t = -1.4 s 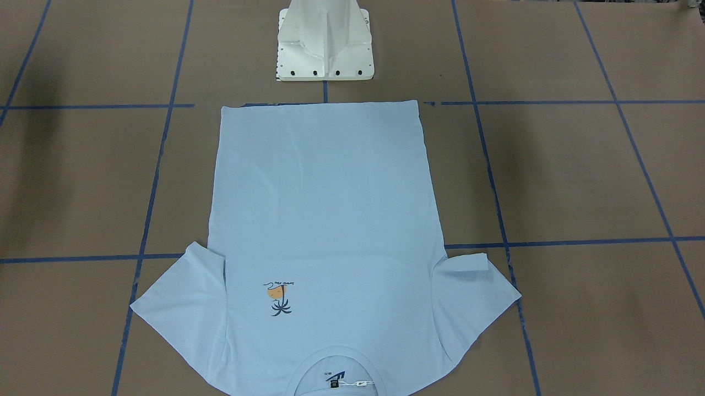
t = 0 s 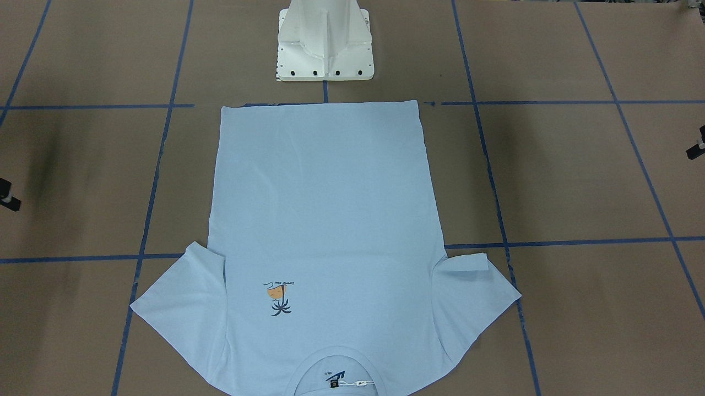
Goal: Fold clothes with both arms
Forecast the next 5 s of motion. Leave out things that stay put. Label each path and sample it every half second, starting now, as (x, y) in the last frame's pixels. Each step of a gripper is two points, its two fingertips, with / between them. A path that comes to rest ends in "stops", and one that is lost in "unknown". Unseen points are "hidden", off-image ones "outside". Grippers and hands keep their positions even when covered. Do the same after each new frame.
robot's left gripper: outside/(690, 157) outside/(686, 151) outside/(685, 150) outside/(685, 149) outside/(685, 149) outside/(685, 149) outside/(685, 149) (677, 190)/(639, 174) (579, 255)/(543, 251) (549, 289)/(517, 289) (527, 288)/(502, 287)
robot's right gripper: (14, 206)/outside (121, 267)/(83, 266) (149, 295)/(113, 291) (158, 302)/(126, 300) (140, 308)/(138, 308) (198, 296)/(198, 296) (269, 301)/(269, 301) (308, 263)/(280, 263) (246, 183)/(210, 189) (225, 168)/(189, 174) (224, 168)/(189, 174)

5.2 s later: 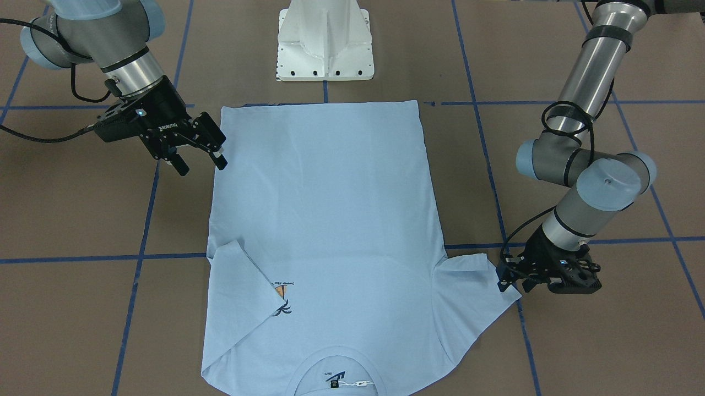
robot's left gripper: (525, 290)/(501, 289) (522, 294)/(505, 294) (514, 296)/(514, 296) (483, 284)/(482, 284) (406, 263)/(405, 263) (391, 276)/(390, 276) (390, 276)/(371, 278) (402, 210)/(378, 208) (417, 180)/(395, 176) stops
robot's right gripper: (224, 169)/(189, 175) (224, 169)/(188, 175) (223, 170)/(188, 176) (224, 169)/(188, 175) (223, 170)/(187, 176) (223, 171)/(188, 176) (228, 166)/(194, 171) (257, 121)/(227, 122) (251, 97)/(226, 94) (238, 106)/(216, 100) (234, 110)/(218, 106)

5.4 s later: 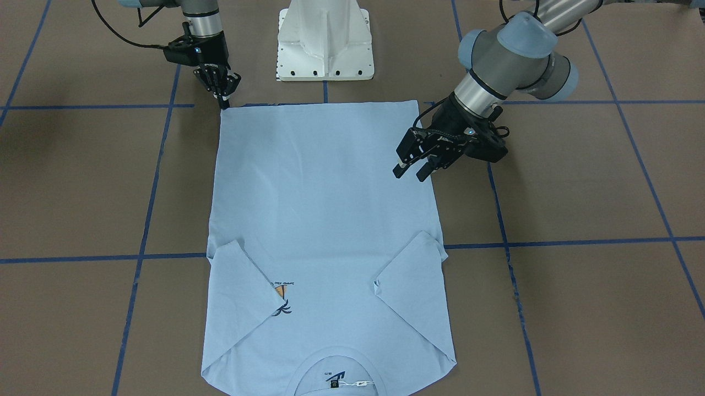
light blue T-shirt: (326, 256) (326, 256) (326, 256) (326, 256) (326, 256) (326, 255) (326, 252) (326, 249) (322, 231) (322, 242) (322, 258)
robot's left gripper: (418, 180)/(396, 176) (423, 155)/(402, 152) (432, 120)/(413, 122) (427, 110)/(410, 114) (422, 106)/(406, 108) (421, 107)/(408, 110) (411, 106)/(411, 106) (401, 94)/(401, 94) (391, 64)/(391, 64) (395, 106)/(395, 106) (423, 199)/(423, 199)
robot's right gripper: (228, 110)/(225, 109) (230, 106)/(229, 106) (231, 103)/(231, 103) (230, 103)/(230, 103) (230, 103)/(230, 103) (229, 104)/(229, 104) (229, 104)/(229, 104) (229, 95)/(229, 95) (221, 67)/(221, 67) (230, 116)/(230, 116) (225, 213)/(225, 213)

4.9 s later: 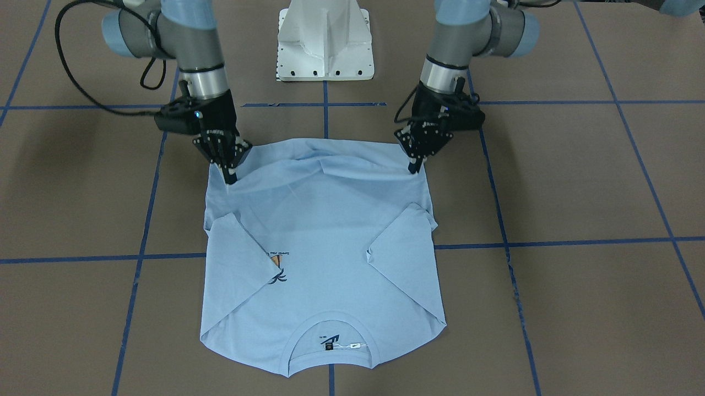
light blue T-shirt: (322, 255) (326, 271) (327, 277) (327, 279) (327, 279) (327, 279) (327, 279) (327, 279) (327, 279) (315, 254) (294, 211)
robot's left gripper: (417, 184)/(416, 184) (449, 253)/(449, 253) (461, 294)/(460, 294) (455, 306)/(455, 306) (454, 306)/(452, 307) (455, 303)/(447, 304) (459, 273)/(450, 274) (463, 264)/(455, 264) (464, 263)/(456, 264) (462, 262)/(453, 263) (452, 253)/(444, 254)
robot's right gripper: (230, 196)/(230, 196) (205, 283)/(205, 283) (205, 323)/(205, 323) (200, 331)/(200, 331) (199, 331)/(199, 331) (217, 314)/(202, 308) (213, 233)/(193, 226) (219, 216)/(199, 209) (220, 214)/(202, 208) (214, 204)/(213, 203) (216, 142)/(215, 142)

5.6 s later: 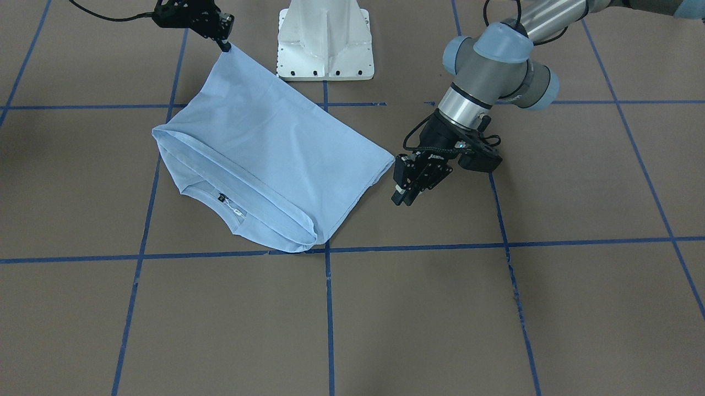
light blue T-shirt: (268, 156) (268, 157) (268, 157) (268, 157) (268, 158) (268, 158) (271, 163) (289, 187) (306, 211) (319, 228) (319, 229)
robot's left gripper: (404, 205)/(394, 204) (388, 186)/(378, 186) (399, 168)/(388, 169) (397, 159)/(386, 162) (394, 159)/(383, 162) (394, 161)/(386, 164) (394, 165)/(394, 165) (413, 198)/(413, 198) (411, 291)/(411, 291) (404, 325)/(402, 326) (417, 277)/(407, 279)
robot's right gripper: (229, 52)/(227, 52) (233, 71)/(213, 71) (236, 73)/(208, 75) (234, 96)/(207, 96) (236, 104)/(209, 104) (236, 105)/(209, 105) (236, 106)/(209, 106) (235, 106)/(208, 106) (237, 105)/(210, 105) (253, 105)/(227, 108) (278, 127)/(255, 128)

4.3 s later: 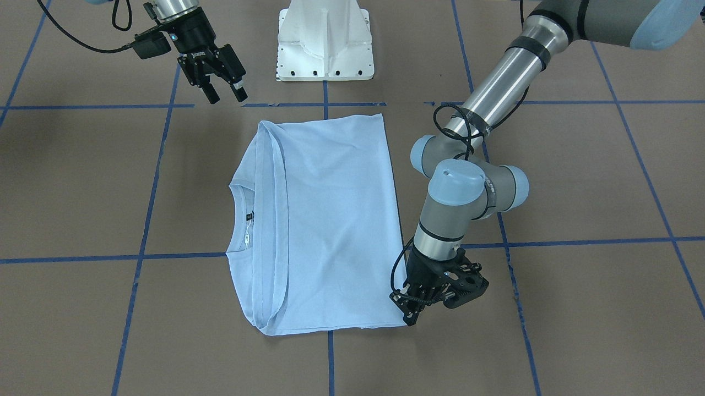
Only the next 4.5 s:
robot's left gripper: (408, 326)/(408, 326) (412, 288)/(401, 290) (420, 270)/(409, 273) (420, 269)/(409, 272) (423, 269)/(412, 271) (422, 268)/(411, 271) (421, 267)/(409, 269) (420, 266)/(409, 269) (419, 264)/(408, 266) (421, 240)/(410, 241)
robot's right gripper: (246, 102)/(220, 104) (273, 121)/(248, 122) (286, 129)/(262, 134) (286, 136)/(266, 142) (277, 142)/(277, 142) (270, 141)/(270, 141) (261, 142)/(261, 142) (260, 139)/(260, 139) (272, 129)/(258, 132) (281, 128)/(262, 127)

